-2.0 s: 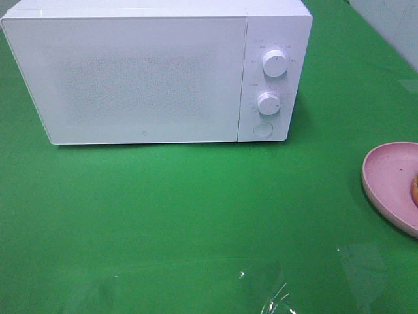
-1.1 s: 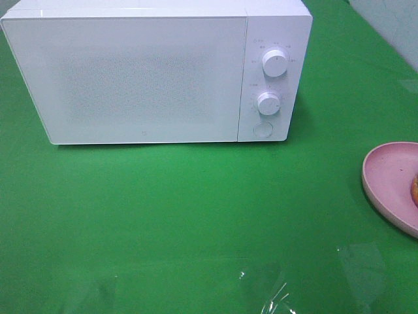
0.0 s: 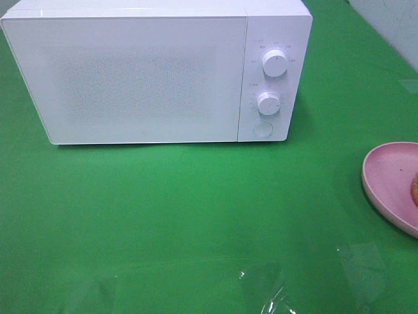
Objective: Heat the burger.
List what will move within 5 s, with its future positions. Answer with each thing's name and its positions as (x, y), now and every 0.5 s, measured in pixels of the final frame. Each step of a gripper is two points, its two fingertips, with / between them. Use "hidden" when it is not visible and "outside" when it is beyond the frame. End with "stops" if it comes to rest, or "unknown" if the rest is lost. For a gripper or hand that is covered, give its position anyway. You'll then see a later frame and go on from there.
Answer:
black robot gripper: outside (393, 99)/(398, 76) (367, 114)/(377, 86) (320, 133)/(333, 105) (285, 142)/(295, 120) (276, 125)/(284, 106) (277, 114)/(284, 111) (277, 134)/(280, 139) (272, 148)/(274, 154) (273, 148)/(275, 153) (270, 142)/(272, 147)

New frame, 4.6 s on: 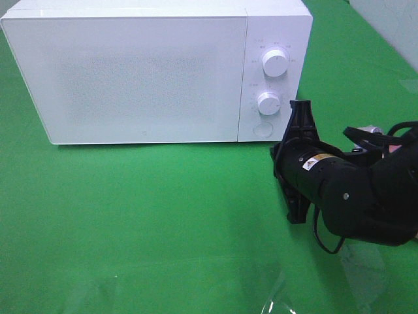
white microwave door: (133, 80) (133, 80) (133, 80) (133, 80) (133, 80) (132, 83) (129, 92) (97, 129) (88, 135) (82, 141) (82, 141)
black robot gripper: (274, 148)/(276, 153) (270, 140)/(271, 145) (266, 133)/(267, 137) (263, 128)/(264, 132) (262, 127)/(264, 131) (262, 127)/(263, 131) (261, 127)/(263, 131) (261, 127)/(263, 131) (263, 130)/(265, 134) (265, 133)/(266, 137) (263, 135)/(266, 139)

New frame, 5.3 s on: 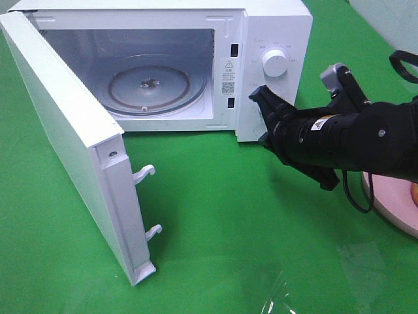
black robot gripper: (263, 137)/(266, 141) (257, 171)/(263, 173) (262, 199)/(278, 195) (269, 224)/(296, 214) (316, 204)/(366, 191) (344, 190)/(401, 181) (346, 194)/(398, 186) (342, 205)/(384, 197) (363, 201)/(375, 195) (380, 200)/(390, 193) (389, 209)/(399, 201)

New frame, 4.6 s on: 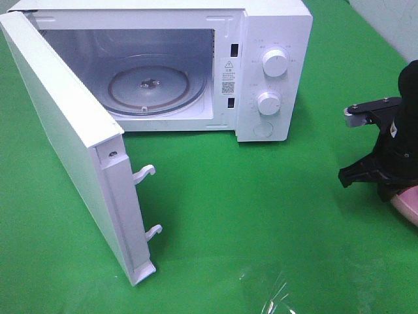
pink plate: (417, 191) (417, 194) (417, 201) (417, 205) (392, 204) (361, 192) (349, 181) (318, 174) (284, 176) (271, 180) (270, 181)
burger: hidden hidden hidden hidden (408, 174) (377, 165) (363, 153) (323, 141) (284, 140) (266, 143) (264, 145)
black robot gripper: (384, 200)/(394, 193) (390, 212)/(401, 205) (396, 225)/(405, 216) (386, 237)/(393, 226) (368, 247)/(374, 233) (361, 242)/(364, 227) (358, 235)/(360, 220) (343, 228)/(344, 214) (324, 224)/(325, 210) (319, 222)/(320, 208) (324, 218)/(325, 205)

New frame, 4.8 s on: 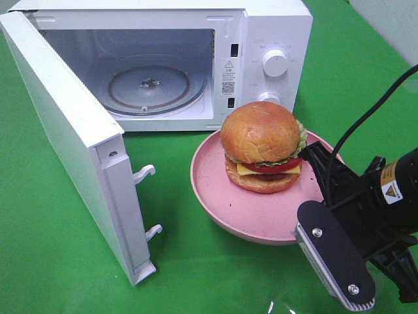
pink plate: (269, 183) (271, 178) (255, 165) (233, 150) (204, 146) (186, 139) (167, 128) (145, 120) (135, 116) (138, 109) (145, 107)
burger: (263, 147) (266, 143) (250, 130) (231, 115) (204, 112) (187, 106) (166, 96) (142, 90) (132, 86) (136, 80) (144, 80)
black robot gripper: (323, 221)/(323, 207) (328, 212)/(328, 199) (311, 198)/(312, 185) (288, 180)/(289, 167) (257, 173)/(258, 161) (235, 165)/(236, 154) (213, 154)/(213, 143) (190, 152)/(189, 138) (180, 148)/(178, 133) (179, 136)/(178, 124) (182, 132)/(182, 120)

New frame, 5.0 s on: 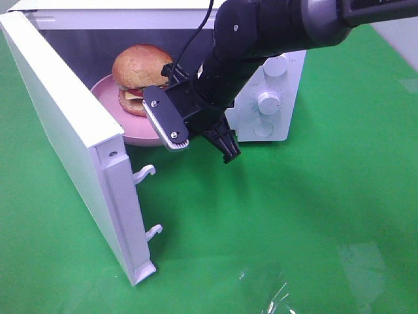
pink plate: (145, 107) (145, 101) (153, 92) (153, 88) stops
burger: (144, 80) (146, 77) (155, 67) (154, 62) stops
black robot gripper: (182, 132)/(182, 120) (178, 126)/(178, 115) (176, 120)/(176, 109) (172, 116)/(172, 105) (172, 119)/(172, 102) (171, 121)/(172, 100) (180, 127)/(177, 99) (195, 134)/(186, 98) (212, 131)/(214, 101) (232, 128)/(247, 108) (293, 164)/(333, 156)

